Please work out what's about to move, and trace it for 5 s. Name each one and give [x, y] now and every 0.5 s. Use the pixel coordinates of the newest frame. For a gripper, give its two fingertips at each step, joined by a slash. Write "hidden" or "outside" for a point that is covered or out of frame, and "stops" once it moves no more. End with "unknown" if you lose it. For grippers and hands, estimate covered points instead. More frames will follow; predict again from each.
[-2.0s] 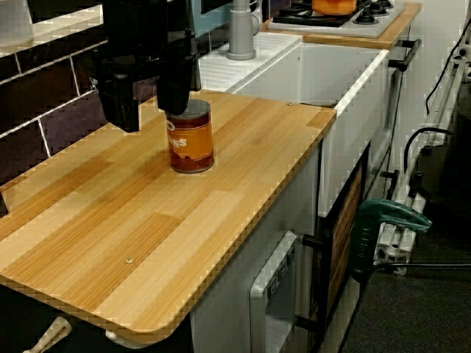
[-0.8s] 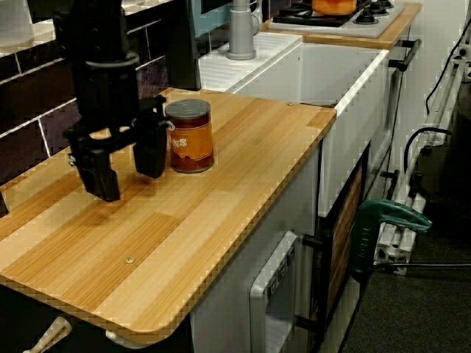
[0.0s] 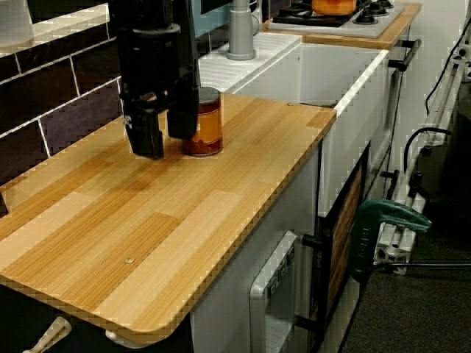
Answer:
orange can of beans: [201, 122] [211, 113] [229, 105] [244, 99] [248, 97] stops
black robot gripper: [152, 157]/[183, 138] [165, 145]/[193, 127] [190, 129]/[216, 111] [210, 121]/[234, 103] [217, 106]/[247, 91] [221, 89]/[260, 78] [224, 72]/[273, 64] [242, 60]/[287, 53] [250, 58]/[294, 51] [250, 67]/[294, 60] [244, 80]/[288, 74]

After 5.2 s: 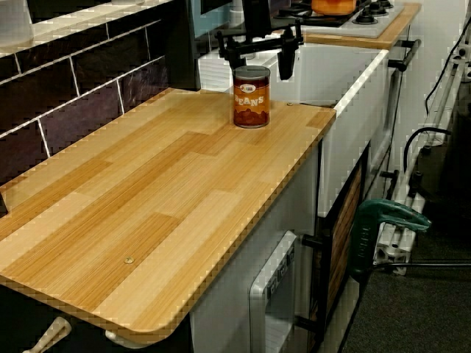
orange can of beans: [252, 97] [241, 106] [230, 115] [217, 125] [198, 139] [181, 155] [160, 169] [138, 183] [134, 185] stops
black robot gripper: [241, 85]/[285, 79] [229, 95]/[272, 90] [216, 104]/[260, 100] [201, 114]/[247, 112] [181, 124]/[229, 123] [162, 132]/[212, 131] [141, 144]/[192, 142] [119, 158]/[172, 154] [100, 152]/[159, 142] [81, 141]/[147, 124] [73, 170]/[138, 147]

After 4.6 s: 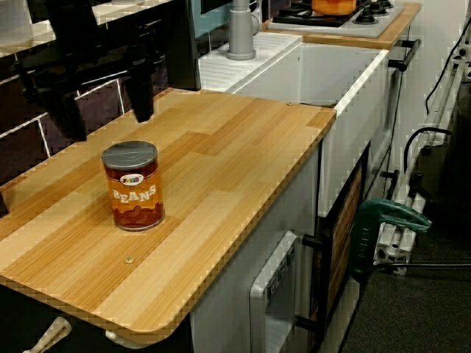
orange can of beans: [134, 185] [134, 185] [134, 185] [134, 185] [148, 168] [158, 157] [163, 152] [174, 143] [186, 134] [198, 125] [219, 116]
black robot gripper: [77, 139]/[144, 121] [72, 178]/[137, 154] [68, 217]/[130, 188] [63, 255]/[122, 221] [83, 221]/[137, 191] [87, 198]/[139, 170] [76, 195]/[127, 166] [96, 180]/[143, 154] [116, 165]/[159, 141] [136, 150]/[174, 128] [157, 136]/[195, 116]

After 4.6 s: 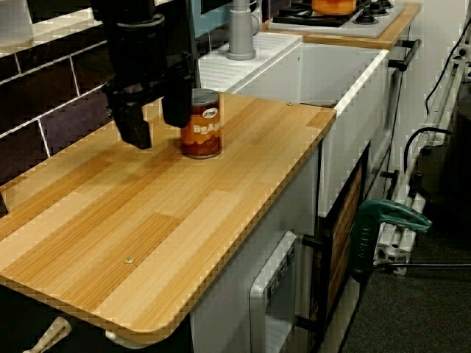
orange can of beans: [200, 124] [223, 114] [247, 104] [256, 100] [256, 100] [256, 100] [256, 100] [254, 101] [241, 103] [228, 106] [215, 108]
black robot gripper: [140, 147]/[177, 126] [161, 133]/[199, 114] [183, 119]/[220, 102] [201, 99]/[240, 84] [216, 75]/[258, 63] [232, 52]/[277, 42] [240, 58]/[285, 49] [247, 71]/[290, 62] [250, 74]/[294, 66] [254, 77]/[297, 70] [258, 81]/[301, 74]

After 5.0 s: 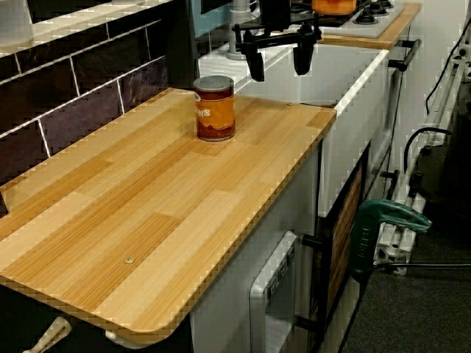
orange can of beans: [215, 108] [215, 108] [215, 108] [215, 108] [203, 120] [189, 135] [175, 151] [167, 161] [162, 168] [158, 174] [157, 176]
black robot gripper: [258, 81]/[301, 74] [238, 85]/[281, 81] [218, 90]/[262, 88] [198, 95]/[242, 94] [181, 105]/[228, 105] [165, 117]/[215, 116] [150, 128]/[202, 128] [132, 129]/[188, 126] [112, 122]/[172, 115] [92, 115]/[156, 104] [57, 146]/[125, 125]

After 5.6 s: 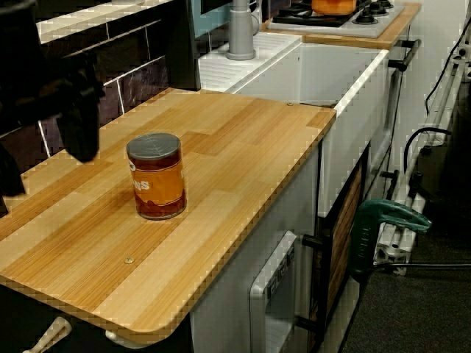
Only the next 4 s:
orange can of beans: [157, 176] [166, 169] [176, 162] [185, 154] [210, 141] [232, 125] [250, 112] [261, 106] [273, 99]
black robot gripper: [11, 195]/[84, 160] [46, 191]/[108, 159] [80, 187]/[133, 159] [115, 183]/[158, 158] [153, 166]/[189, 144] [182, 147]/[213, 129] [199, 129]/[229, 114] [199, 113]/[233, 101] [200, 97]/[237, 88]

